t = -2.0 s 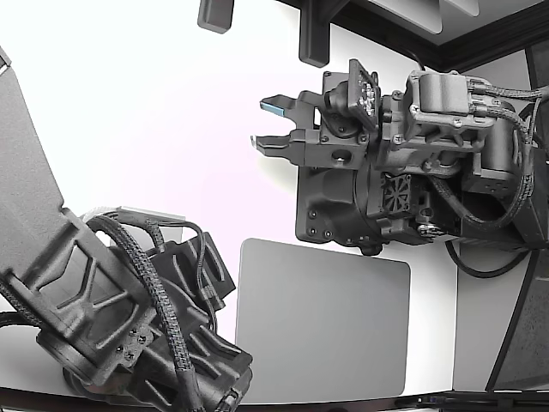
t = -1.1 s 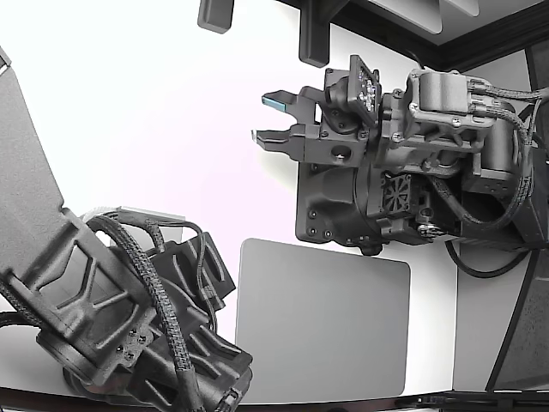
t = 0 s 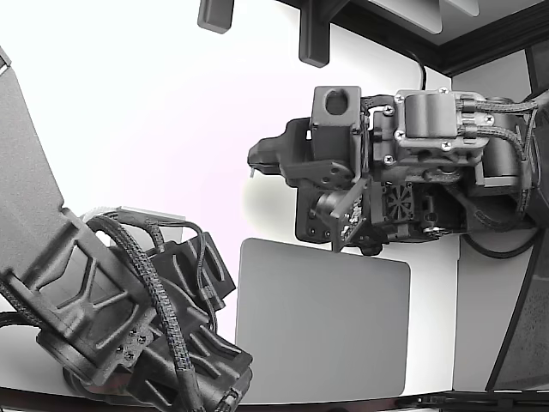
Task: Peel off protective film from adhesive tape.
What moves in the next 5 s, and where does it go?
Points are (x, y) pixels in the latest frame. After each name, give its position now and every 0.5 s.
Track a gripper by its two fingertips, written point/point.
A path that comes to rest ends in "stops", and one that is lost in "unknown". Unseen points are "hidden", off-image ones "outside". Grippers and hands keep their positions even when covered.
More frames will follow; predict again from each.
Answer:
right gripper: (250, 156)/(250, 164) (226, 162)/(225, 169) (214, 179)/(214, 186) (204, 185)/(205, 192) (200, 194)/(200, 201) (194, 198)/(195, 205) (194, 201)/(195, 208) stops

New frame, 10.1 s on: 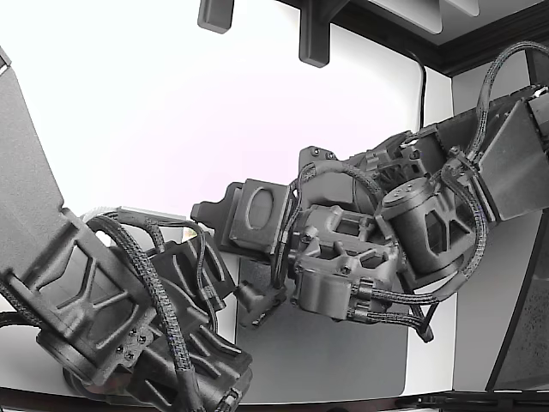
right gripper: (192, 210)/(194, 217) (195, 212)/(196, 219) (196, 214)/(196, 221) (192, 212)/(194, 219) (194, 215)/(195, 222) (195, 218)/(196, 225) stops

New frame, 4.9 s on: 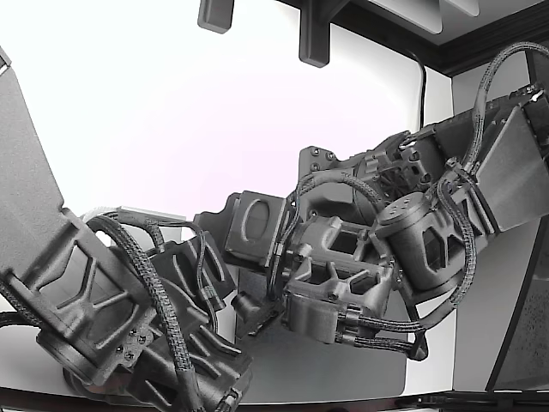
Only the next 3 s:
right gripper: (195, 220)/(196, 227) (196, 219)/(197, 226) (216, 207)/(216, 215) (240, 182)/(238, 197) (266, 123)/(261, 163) (266, 106)/(261, 147) (260, 106)/(255, 142)

